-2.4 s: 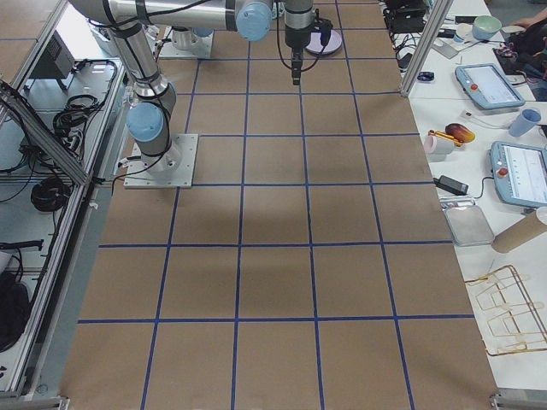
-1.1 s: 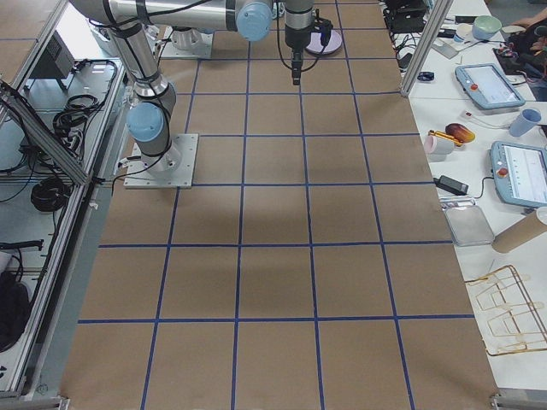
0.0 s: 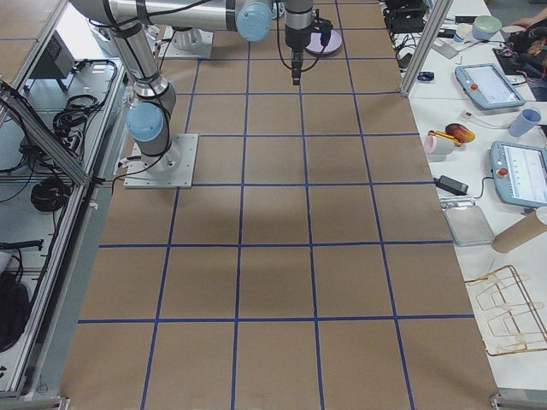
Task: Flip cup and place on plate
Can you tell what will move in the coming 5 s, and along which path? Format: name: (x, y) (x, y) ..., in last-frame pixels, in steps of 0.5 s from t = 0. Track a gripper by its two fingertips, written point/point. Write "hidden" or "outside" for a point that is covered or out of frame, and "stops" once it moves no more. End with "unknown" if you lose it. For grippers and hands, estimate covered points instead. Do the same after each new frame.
robot's left gripper: outside outside (267, 4)/outside (266, 7)/outside (266, 9)/outside (266, 10)/outside (267, 10)/outside (267, 10)/(266, 1) (267, 8)/(267, 6) stops

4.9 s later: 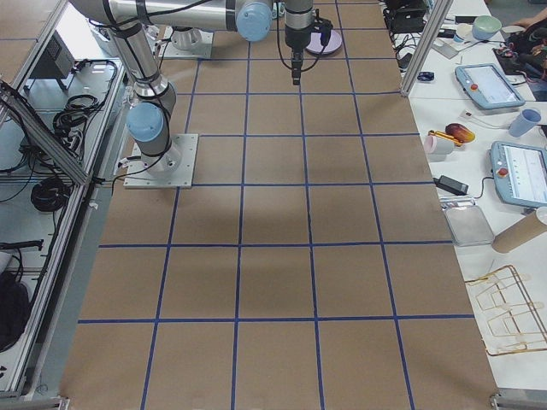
robot's left gripper: (268, 7)/(268, 6) (269, 5)/(269, 5) (269, 5)/(269, 4) (270, 2)/(270, 1) outside outside outside outside (306, 1)/(307, 1) (312, 7)/(312, 7) (314, 23)/(314, 24)

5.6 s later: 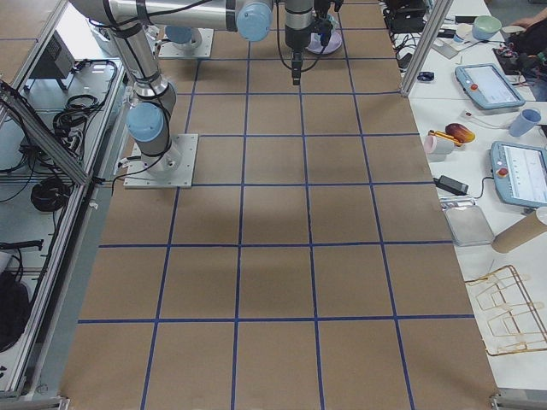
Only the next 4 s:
light blue cup: (327, 24) (321, 33) (319, 36) stops
robot's left gripper: (314, 36)/(314, 36) (312, 40)/(312, 40) (311, 41)/(311, 42) (310, 42)/(310, 43) (312, 36)/(308, 44) (314, 20)/(309, 31) (309, 1)/(306, 11) outside outside

